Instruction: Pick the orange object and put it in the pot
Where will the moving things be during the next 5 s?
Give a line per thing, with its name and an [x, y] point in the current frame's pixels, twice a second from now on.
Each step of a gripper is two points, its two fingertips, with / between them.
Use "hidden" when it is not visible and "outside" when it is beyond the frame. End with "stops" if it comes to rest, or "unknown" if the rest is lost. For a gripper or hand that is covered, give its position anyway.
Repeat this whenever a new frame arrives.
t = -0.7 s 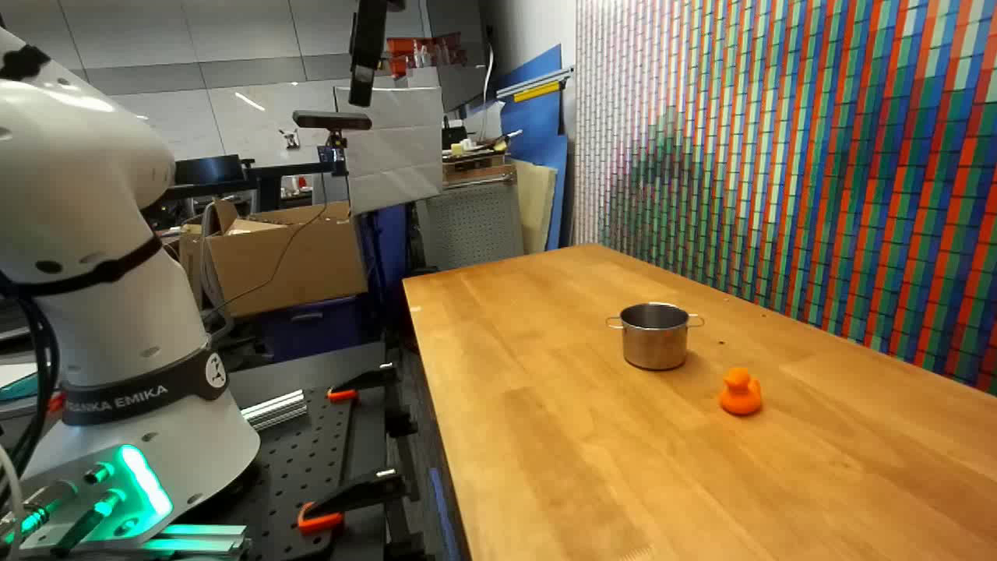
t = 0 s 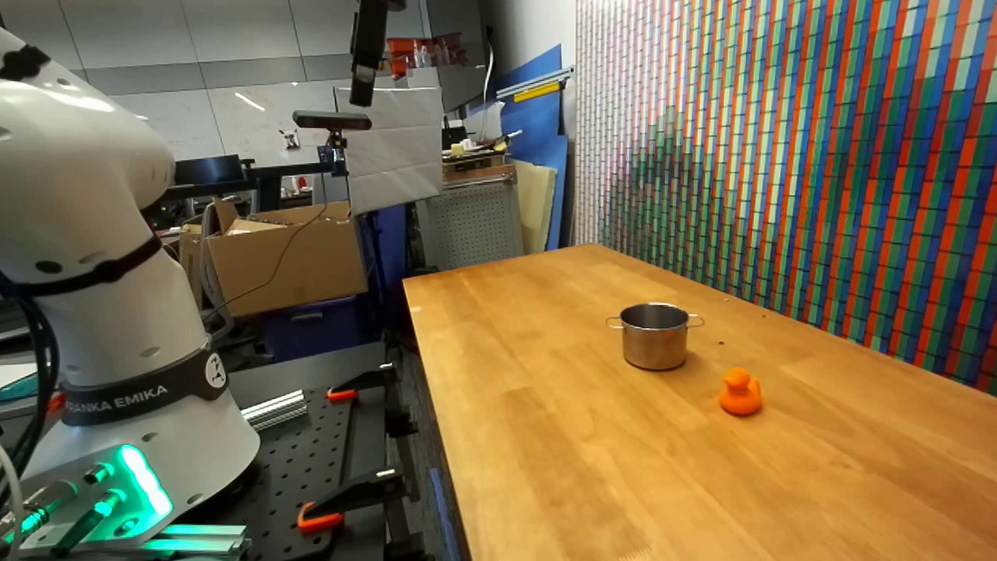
orange rubber duck: [740, 393] [740, 393] [740, 393] [740, 393] [740, 393] [740, 393] [740, 393] [741, 393] [739, 348] [726, 302] [693, 295]
gripper: [362, 103]/[359, 105] [509, 111]/[489, 127] [700, 149]/[647, 166] [776, 266]/[714, 255] [736, 347]/[688, 322] [753, 371]/[704, 346] [773, 416]/[720, 384] [748, 420]/[722, 402] [746, 397]/[724, 383] [722, 295]/[701, 288] [657, 275]/[641, 268]

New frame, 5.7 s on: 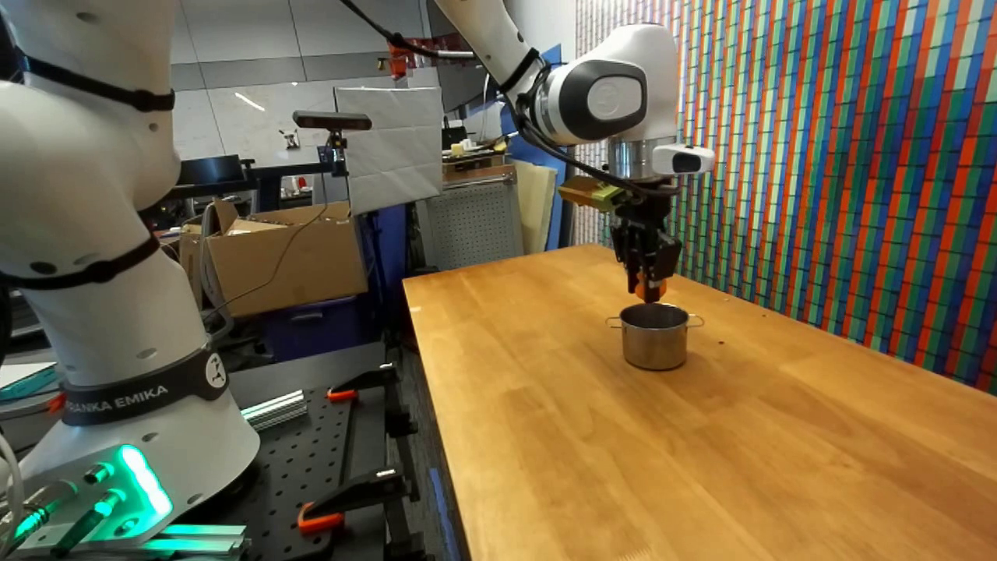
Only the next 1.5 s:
gripper: [651, 301]/[636, 293] [677, 308]/[647, 292] [730, 229]/[681, 224] [691, 133]/[637, 143]

